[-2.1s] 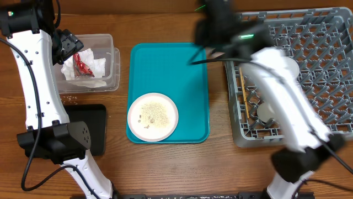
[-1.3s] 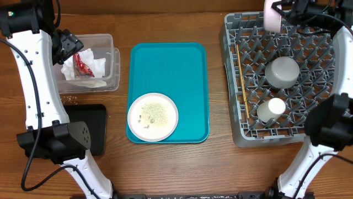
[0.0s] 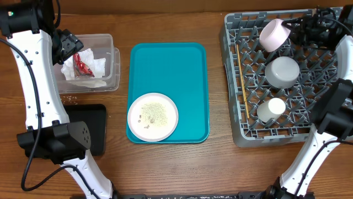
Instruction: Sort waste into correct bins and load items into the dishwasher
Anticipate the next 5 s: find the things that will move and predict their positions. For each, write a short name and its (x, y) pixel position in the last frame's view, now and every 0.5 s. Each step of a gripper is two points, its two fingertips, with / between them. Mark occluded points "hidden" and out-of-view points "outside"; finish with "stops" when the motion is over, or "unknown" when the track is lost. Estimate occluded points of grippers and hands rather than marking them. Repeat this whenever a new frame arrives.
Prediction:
pink bowl: (274, 35) (273, 42) (277, 43) (276, 44) stops
robot's right gripper: (282, 24)/(282, 30) (297, 15)/(301, 29) (273, 28)/(273, 28) (277, 37)/(278, 37) (278, 39)/(278, 39) (288, 45)/(288, 45) (291, 32)/(291, 32) (283, 41)/(283, 41) (287, 45)/(287, 45) (292, 32)/(292, 32) (234, 46)/(252, 52)

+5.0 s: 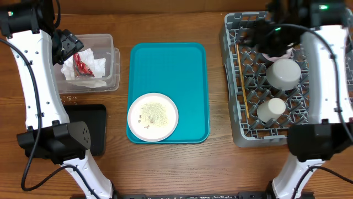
robot's left gripper: (49, 74)/(74, 53) (49, 74)/(74, 53) (49, 74)/(74, 53) (49, 74)/(74, 53) (57, 64)/(79, 41) (124, 63)/(150, 51) (151, 102)/(180, 102) (165, 106)/(190, 104) (163, 106)/(186, 104) (160, 103)/(180, 103) (161, 104)/(178, 104)
robot's right gripper: (234, 46)/(252, 52) (179, 81)/(202, 78) (176, 88)/(201, 85) (253, 59)/(280, 71) (264, 61)/(289, 77) stops

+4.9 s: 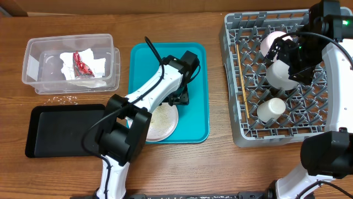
pale pink plate: (153, 117) (149, 113) (146, 108) (145, 102) (144, 92) (136, 70) (122, 51) (105, 49) (94, 61) (83, 75) (73, 89)
pile of rice: (154, 115) (152, 112) (150, 109) (149, 103) (147, 92) (140, 68) (125, 55) (104, 60) (94, 75) (85, 88) (77, 101)
robot's left gripper: (161, 103)/(179, 103) (163, 106)/(177, 105) (168, 109)/(170, 109) (169, 103)/(169, 103) (170, 94)/(170, 94) (164, 73)/(164, 73) (151, 49)/(151, 49) (132, 46)/(133, 46) (118, 60)/(118, 60) (94, 67)/(94, 67) (81, 74)/(81, 74)

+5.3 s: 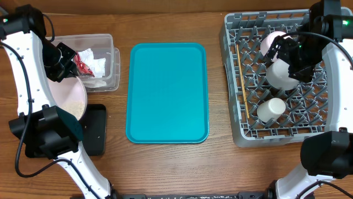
pale pink plate: (66, 97) (69, 98) (72, 100) (75, 101) (79, 106) (80, 104) (81, 100) (78, 98) (73, 96) (66, 97) (60, 99)
pile of rice: (72, 109) (73, 112) (75, 114) (77, 117) (77, 123) (78, 122) (79, 120) (78, 121) stops
robot's left gripper: (78, 75)/(78, 75) (79, 79)/(80, 79) (76, 79)/(76, 79) (79, 77)/(79, 77) (85, 84)/(85, 84) (85, 82)/(85, 82) (82, 77)/(82, 77) (74, 77)/(74, 76) (68, 74)/(68, 74) (57, 79)/(57, 79) (49, 79)/(49, 79)

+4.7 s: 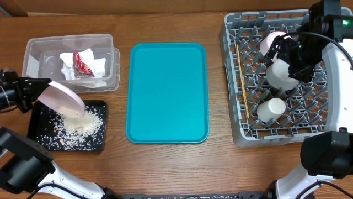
pale pink plate: (61, 99) (60, 98) (56, 101) (55, 107) (56, 111) (90, 102) (124, 92) (148, 89) (157, 96) (159, 101) (158, 104)
robot's left gripper: (51, 80)/(51, 80) (46, 80)/(46, 80) (43, 83)/(43, 83) (48, 88)/(48, 87) (57, 89)/(57, 89) (125, 84)/(125, 84) (163, 86)/(163, 86) (173, 93)/(173, 93) (178, 95)/(179, 95) (174, 96)/(177, 96) (123, 74)/(152, 69)

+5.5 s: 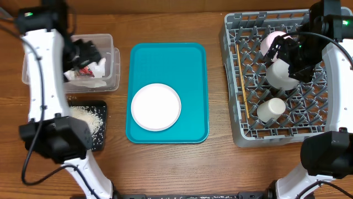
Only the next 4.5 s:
robot's left gripper: (71, 80)/(97, 64) (23, 116)/(40, 88) (49, 124)/(51, 121) (67, 136)/(67, 136) (68, 143)/(68, 143) (68, 151)/(68, 151) (65, 157)/(65, 157) (54, 141)/(54, 141) (63, 145)/(63, 145) (59, 153)/(59, 153)

